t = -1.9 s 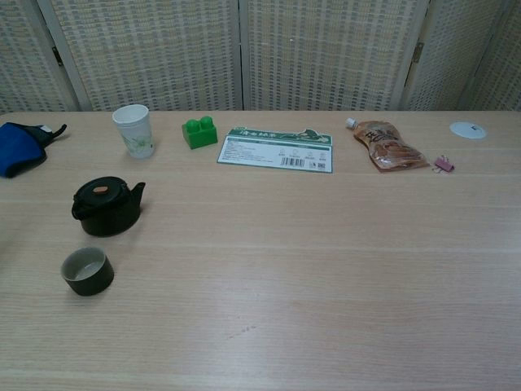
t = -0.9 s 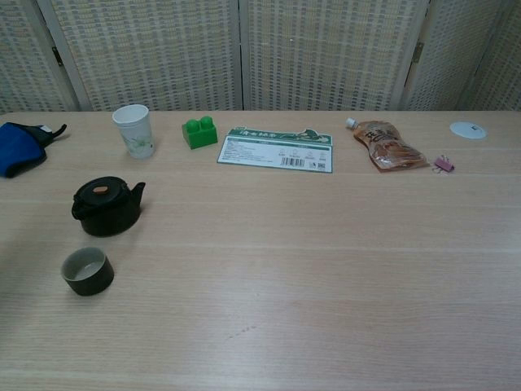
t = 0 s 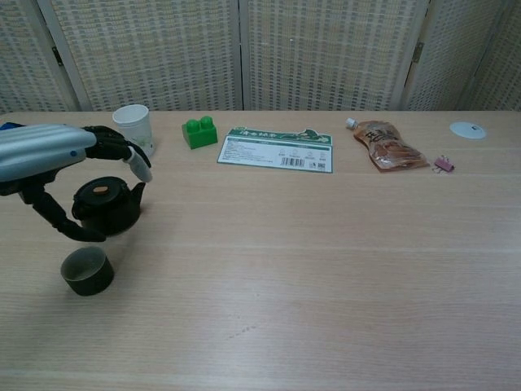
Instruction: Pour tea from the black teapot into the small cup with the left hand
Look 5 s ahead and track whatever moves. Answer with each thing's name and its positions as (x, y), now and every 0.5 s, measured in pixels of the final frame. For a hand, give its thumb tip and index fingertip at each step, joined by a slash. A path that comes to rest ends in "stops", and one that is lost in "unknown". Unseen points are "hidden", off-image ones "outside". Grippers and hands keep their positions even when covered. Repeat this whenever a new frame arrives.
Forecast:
black teapot: (107, 206) (107, 206) (107, 206) (84, 207) (74, 207) stops
left robot hand: (103, 239)/(148, 179) (112, 235)/(146, 186) (109, 238)/(132, 196) (80, 239)/(95, 202) (53, 227)/(67, 190) (42, 223)/(52, 188) (53, 232)/(60, 198) (55, 238)/(59, 205) (53, 242)/(54, 211) (51, 250)/(50, 219) (54, 255)/(44, 231)

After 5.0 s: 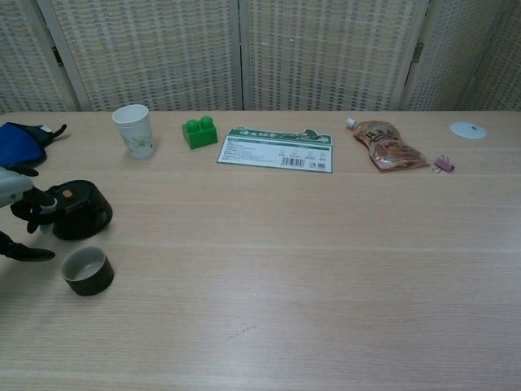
black teapot: (77, 210) (74, 212) (66, 220) (51, 218) (32, 200) (23, 190) (27, 196) (34, 206) (32, 215) stops
left robot hand: (54, 255)/(44, 231) (59, 253)/(36, 241) (73, 218)/(15, 235) (73, 186)/(11, 190) (61, 156)/(5, 156) (51, 142)/(1, 142) (57, 153)/(2, 149) (59, 162)/(2, 158) (57, 178)/(2, 169) (56, 191)/(2, 178) (59, 198)/(2, 184)

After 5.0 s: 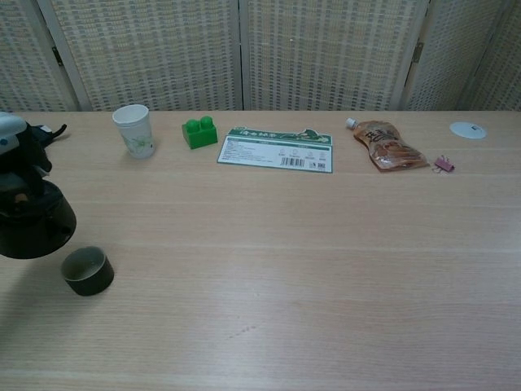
black teapot: (31, 217) (31, 214) (32, 215) (32, 213) (31, 208) (28, 202) (26, 200) (24, 200) (23, 201) (25, 203) (35, 206)
left robot hand: (59, 198)/(2, 184) (62, 202)/(2, 191) (65, 208)/(4, 200) (67, 209)/(5, 202) (67, 207)/(5, 201) (63, 204)/(3, 198) (61, 205)/(2, 199) (58, 206)/(1, 200) (56, 207)/(1, 202) (57, 203)/(1, 196) (61, 184)/(2, 177)

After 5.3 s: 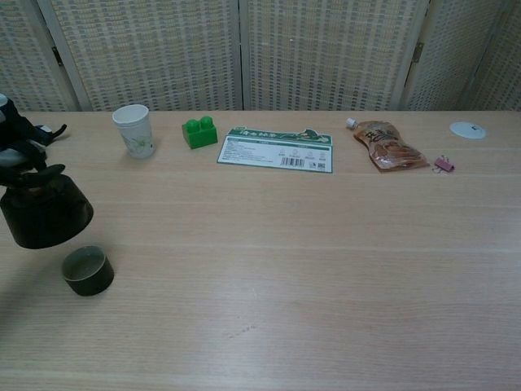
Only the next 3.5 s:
black teapot: (45, 208) (52, 201) (58, 200) (62, 206) (62, 212) stops
left robot hand: (64, 167)/(2, 160) (61, 134)/(2, 152) (69, 127)/(11, 157) (83, 144)/(24, 167) (90, 163)/(33, 181) (86, 167)/(49, 192) (76, 154)/(59, 172) (25, 179)/(23, 155)

